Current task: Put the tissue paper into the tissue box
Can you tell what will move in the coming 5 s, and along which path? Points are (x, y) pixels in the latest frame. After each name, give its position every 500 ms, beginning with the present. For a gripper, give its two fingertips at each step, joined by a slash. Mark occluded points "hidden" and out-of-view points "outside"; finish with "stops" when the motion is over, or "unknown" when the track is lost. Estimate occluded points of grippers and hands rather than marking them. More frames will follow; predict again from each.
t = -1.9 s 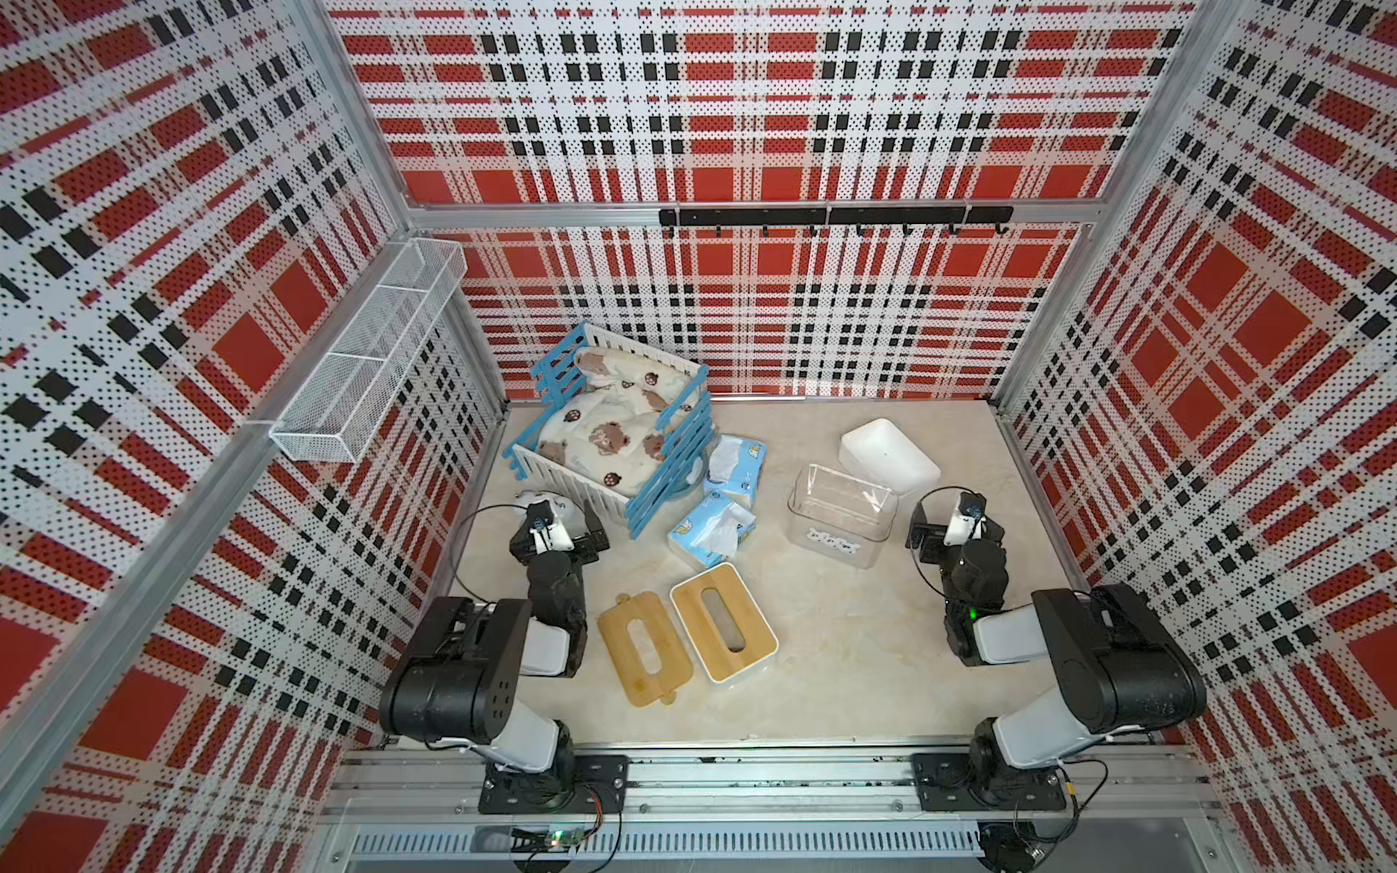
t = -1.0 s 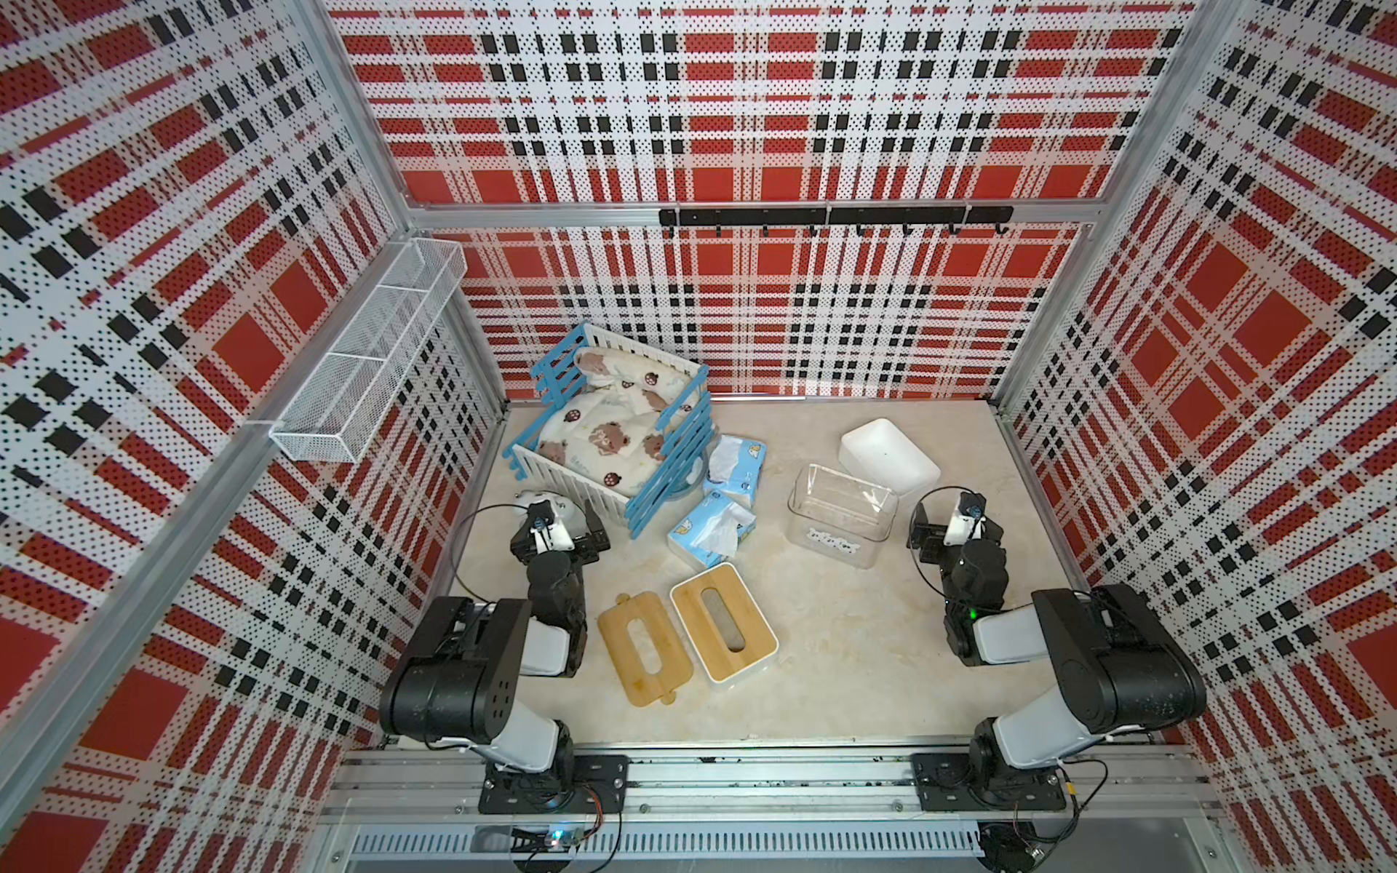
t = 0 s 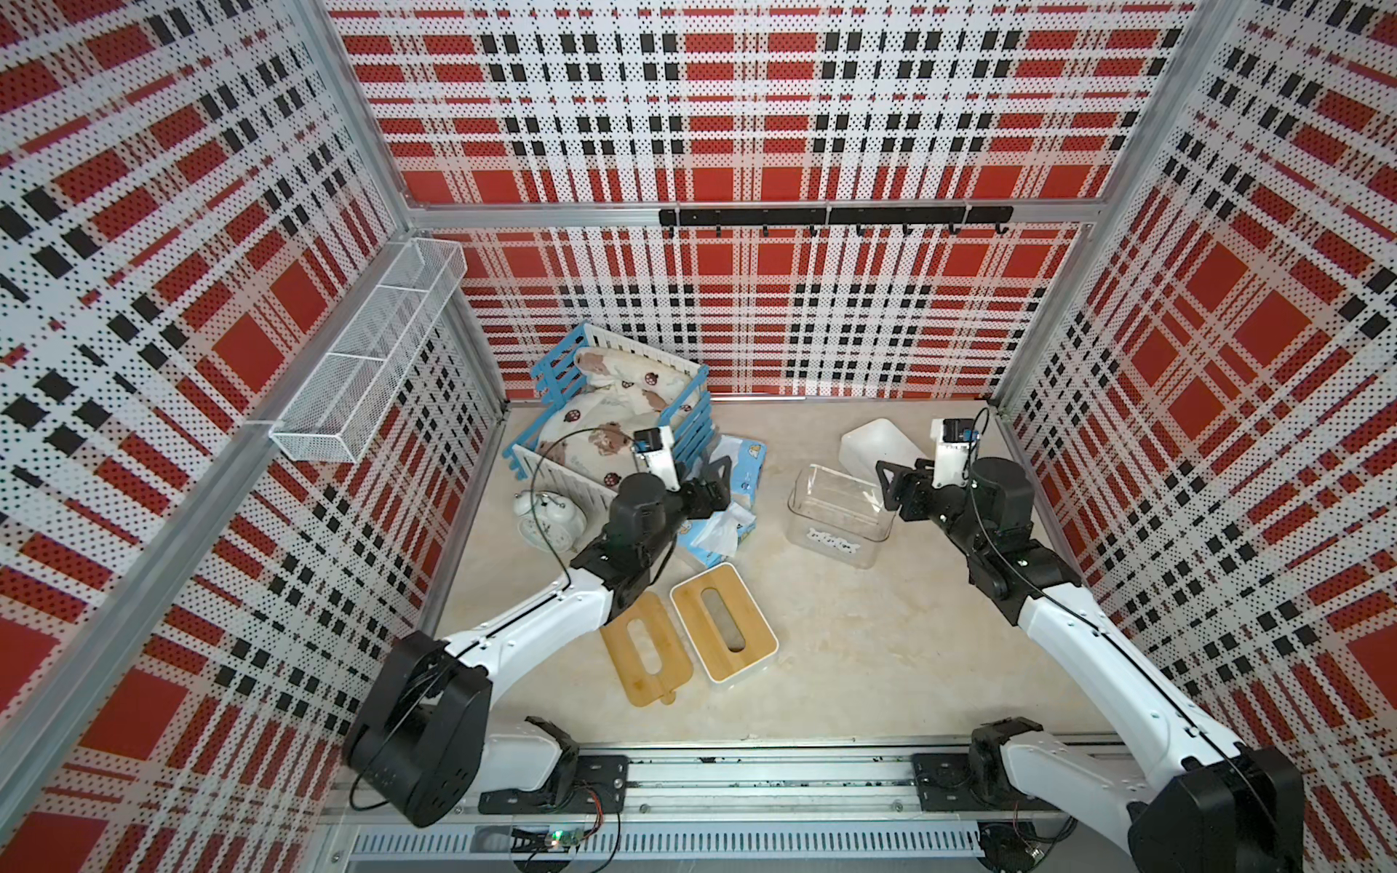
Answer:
robot's left gripper: (681, 465)/(727, 459) (741, 490)/(788, 498) (726, 489)/(773, 494) (686, 484)/(731, 479) (672, 489)/(717, 482) (668, 493)/(711, 487) (669, 504)/(705, 509) (673, 508)/(698, 510) (684, 512)/(704, 514) (693, 515)/(714, 517) (703, 515)/(712, 516)
robot's right gripper: (880, 465)/(919, 463) (845, 490)/(887, 481) (823, 494)/(856, 479) (790, 504)/(814, 493) (766, 531)/(782, 521) stops

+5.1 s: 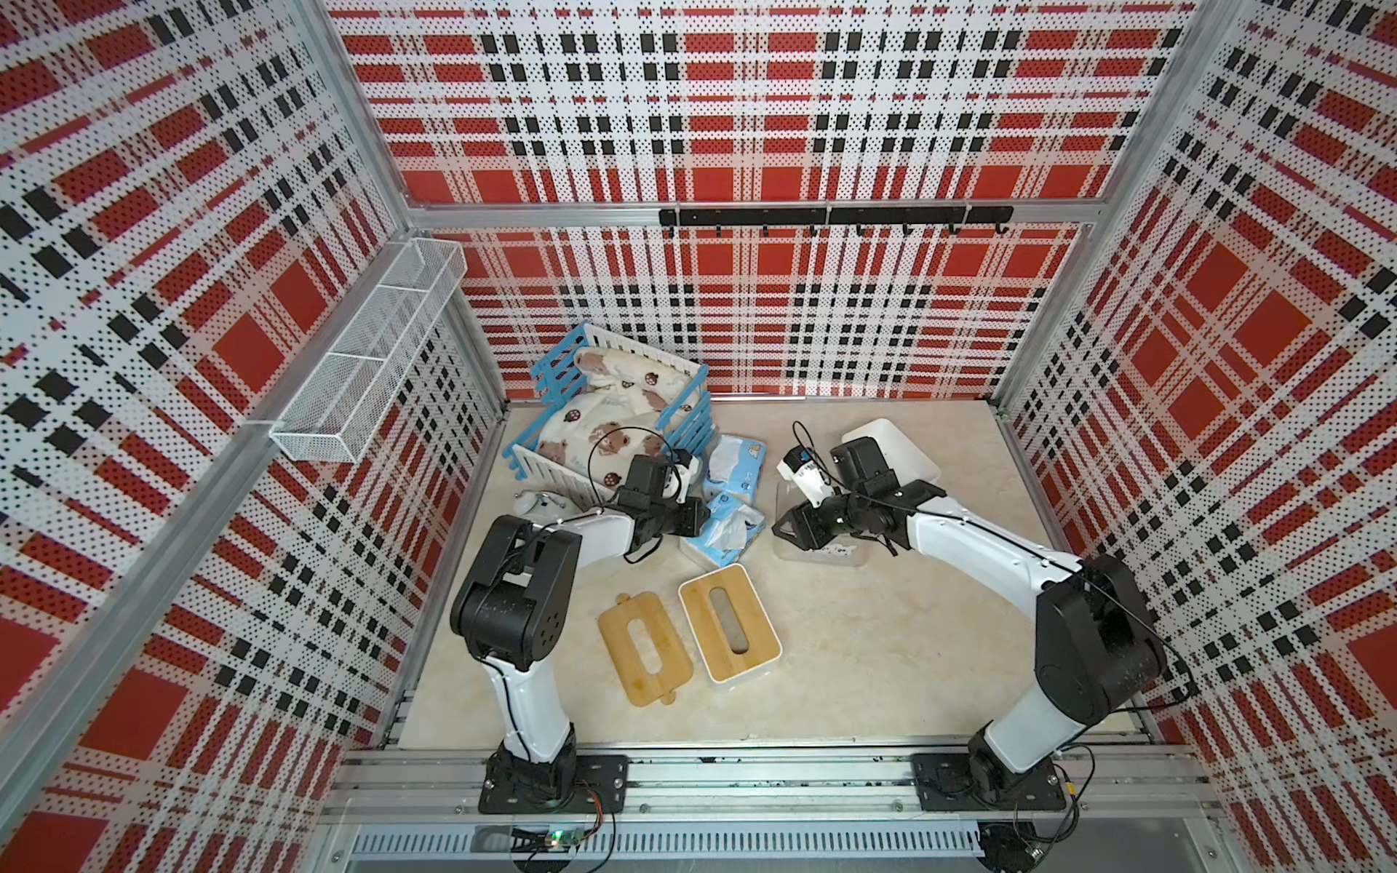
blue tissue pack: (725, 530) (729, 530) (741, 481) (810, 473) (830, 491) (831, 507) (830, 512) (827, 517) (827, 519) (822, 519) (812, 515)
robot's left gripper: (706, 515)/(710, 515) (714, 511)/(715, 511) (723, 457)/(724, 457) (808, 428)/(808, 429) (832, 458)/(833, 459) (839, 474)/(840, 475) (837, 481)/(837, 481) (835, 484)/(838, 488) (831, 482)/(842, 496) (787, 451)/(806, 461) (698, 472)/(721, 472)
robot's right gripper: (773, 531)/(789, 520) (778, 528)/(794, 518) (789, 504)/(808, 494) (867, 445)/(898, 440) (913, 442)/(952, 441) (899, 471)/(936, 468) (887, 488)/(922, 485) (884, 490)/(919, 487) (870, 501)/(903, 498) (863, 504)/(893, 503) (847, 505)/(873, 504)

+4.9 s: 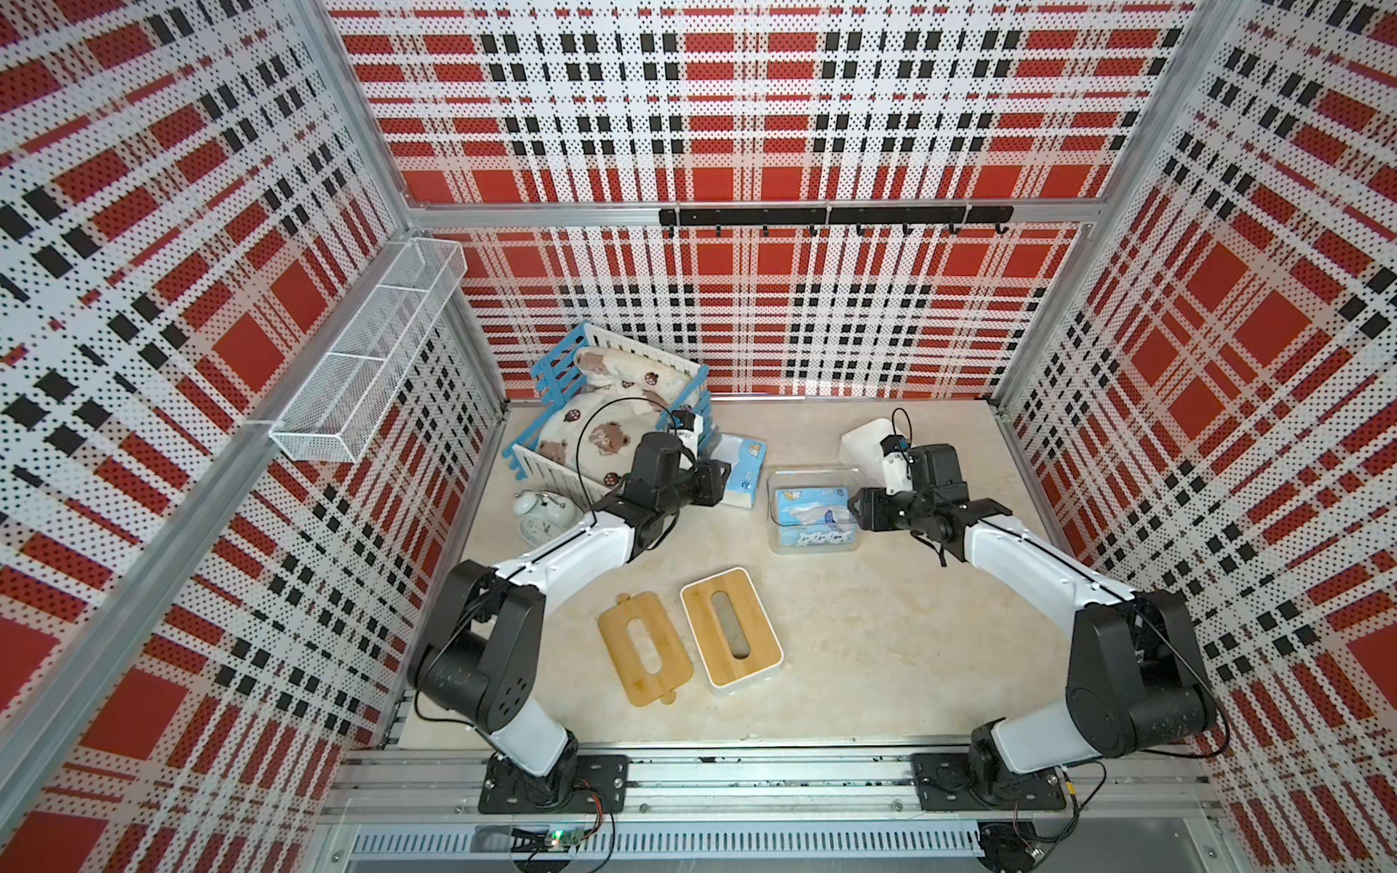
slotted wooden lid: (644, 648) (644, 648) (644, 648) (644, 648) (644, 648) (644, 648) (645, 640) (647, 618) (648, 593) (679, 522) (740, 524)
robot's left gripper: (708, 467)/(730, 469) (666, 497)/(692, 495) (618, 576)/(656, 562) (606, 636)/(641, 619) (593, 652)/(629, 632) (602, 652)/(634, 636) (607, 635)/(630, 624) (605, 617)/(627, 607) (607, 581)/(631, 574) (644, 504)/(669, 504) (718, 495)/(740, 503)
robot's right gripper: (848, 505)/(874, 504) (839, 509)/(867, 503) (820, 511)/(847, 503) (814, 512)/(839, 503) (814, 517)/(839, 508) (813, 517)/(838, 508) (813, 516)/(838, 507) (808, 516)/(832, 507) (788, 511)/(809, 504) (744, 511)/(757, 502) (745, 495)/(748, 494)

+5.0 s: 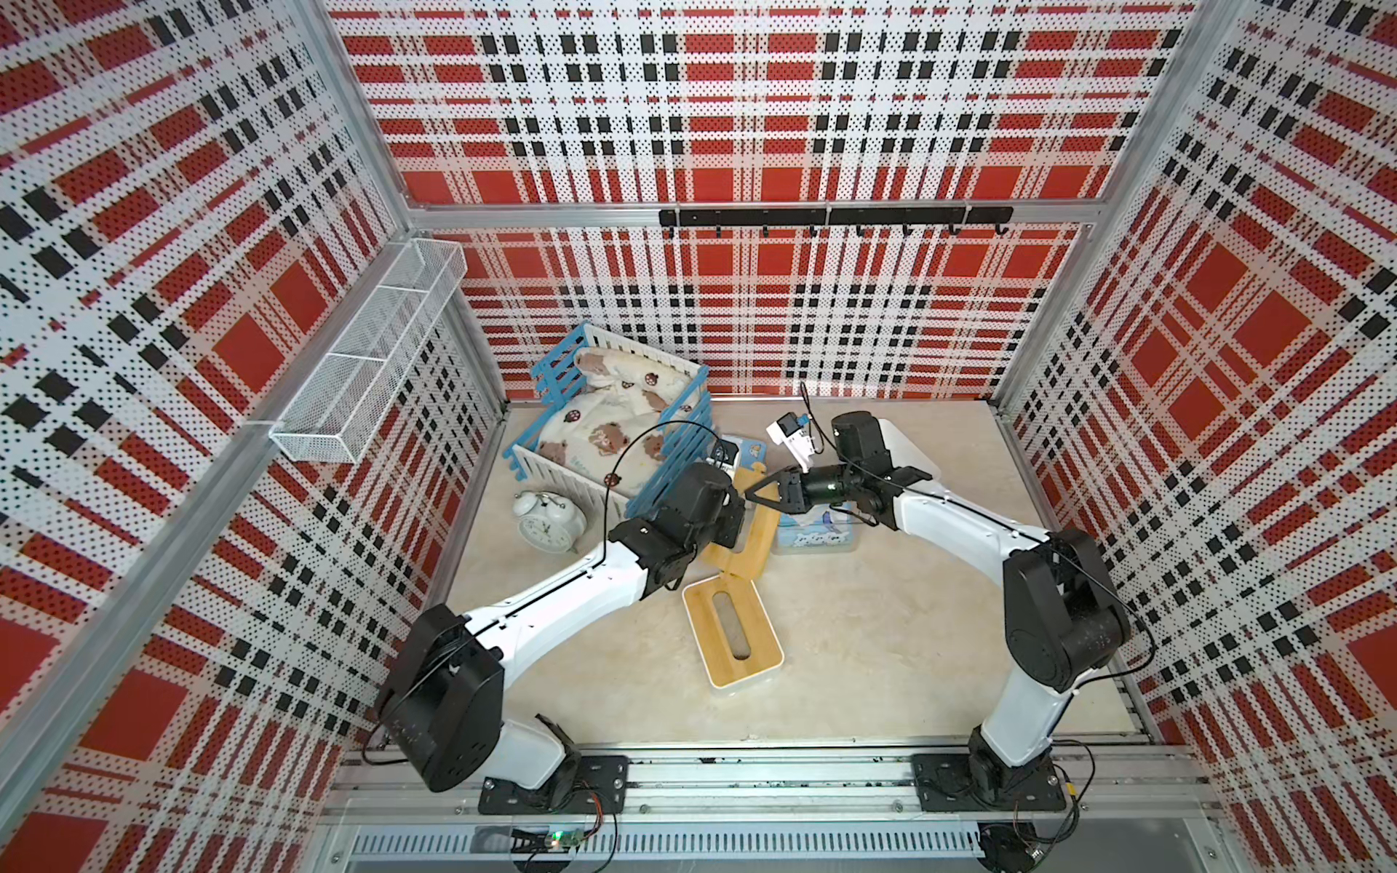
slotted wooden lid: (740, 524) (777, 515) (799, 457) (800, 438) (810, 436) (807, 463) (800, 465) (811, 470) (818, 480) stops
robot's left gripper: (718, 495)/(740, 503) (736, 482)/(771, 491) (731, 461)/(760, 453) (761, 457)/(774, 452) (771, 448)/(772, 447) (768, 466)/(769, 466) (760, 469)/(761, 469) (746, 475)/(760, 464) (741, 480)/(777, 472) stops
robot's right gripper: (745, 495)/(748, 494) (791, 490)/(793, 490) (824, 436)/(826, 438) (826, 423)/(826, 425) (834, 424)/(834, 428) (839, 456)/(839, 456) (841, 468)/(841, 468) (850, 474)/(851, 475) stops

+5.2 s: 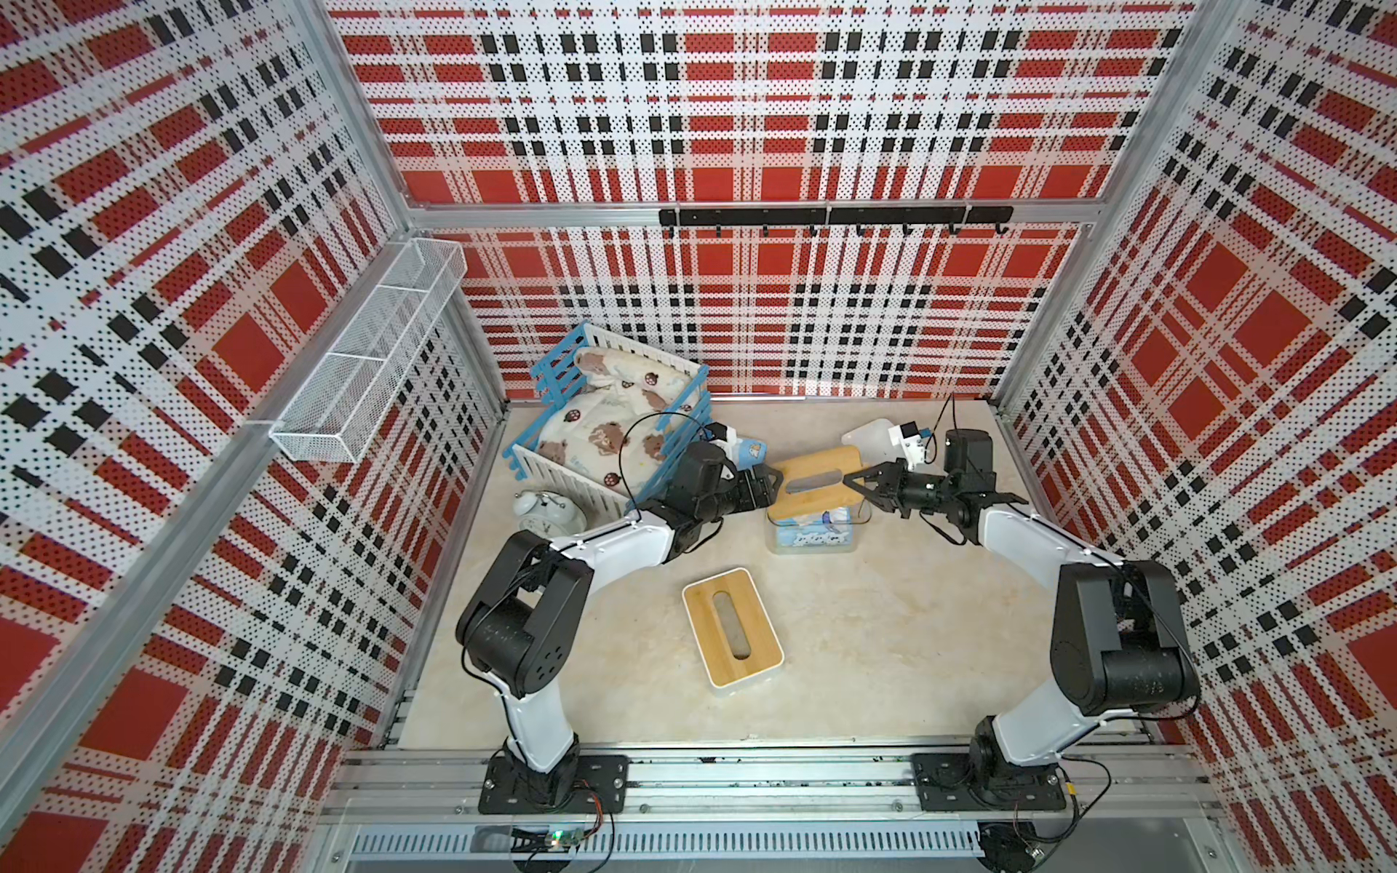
robot's left gripper: (745, 485)/(782, 477) (745, 486)/(782, 479) (747, 488)/(783, 482) (750, 490)/(785, 484) (757, 494)/(791, 487) (758, 494)/(791, 488) (769, 495)/(800, 491) stops
robot's right gripper: (847, 480)/(849, 483) (847, 481)/(849, 484) (848, 483)/(850, 487) (849, 484)/(850, 488) (849, 485)/(850, 488) (850, 491)/(854, 497) (850, 490)/(854, 495) (850, 490)/(854, 495) (851, 493)/(857, 500) (852, 493)/(860, 502) (858, 493)/(868, 503)

